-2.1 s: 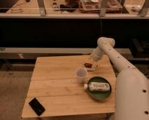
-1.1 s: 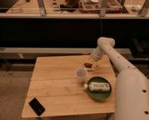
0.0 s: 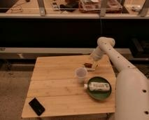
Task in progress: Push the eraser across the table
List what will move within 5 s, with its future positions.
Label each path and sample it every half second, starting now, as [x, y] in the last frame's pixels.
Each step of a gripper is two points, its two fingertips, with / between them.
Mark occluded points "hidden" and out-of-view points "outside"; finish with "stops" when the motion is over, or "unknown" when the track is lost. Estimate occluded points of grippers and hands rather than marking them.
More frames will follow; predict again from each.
robot's right gripper: [92, 67]/[89, 58] [85, 59]/[79, 49] [69, 63]/[64, 58] [65, 70]/[59, 65] [58, 75]/[51, 71] [34, 99]/[24, 98] [29, 103]/[19, 104] [28, 105]/[19, 106] [30, 112]/[21, 114] [30, 113]/[21, 114] [31, 113]/[22, 113]

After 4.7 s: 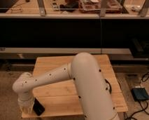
black rectangular eraser: [37, 107] [37, 107] [37, 106] [39, 104] [41, 102] [45, 100] [49, 97] [51, 96] [54, 96] [56, 97] [60, 98]
robot's right gripper: [30, 113]/[22, 113] [31, 113]/[23, 113] [33, 111]/[25, 110] [35, 108]/[27, 107] [38, 105]/[31, 104] [41, 102]/[35, 101] [44, 99]/[37, 97] [46, 97]/[40, 95] [49, 96]/[43, 94] [52, 96]/[46, 94] [56, 96]/[50, 94]

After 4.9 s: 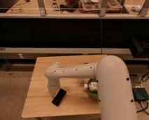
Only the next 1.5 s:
black rectangular eraser: [59, 97] [64, 99] [69, 101] [72, 102]
robot's right gripper: [55, 96]/[49, 94] [60, 97]/[54, 95] [65, 99]/[59, 96] [70, 101]/[64, 98]

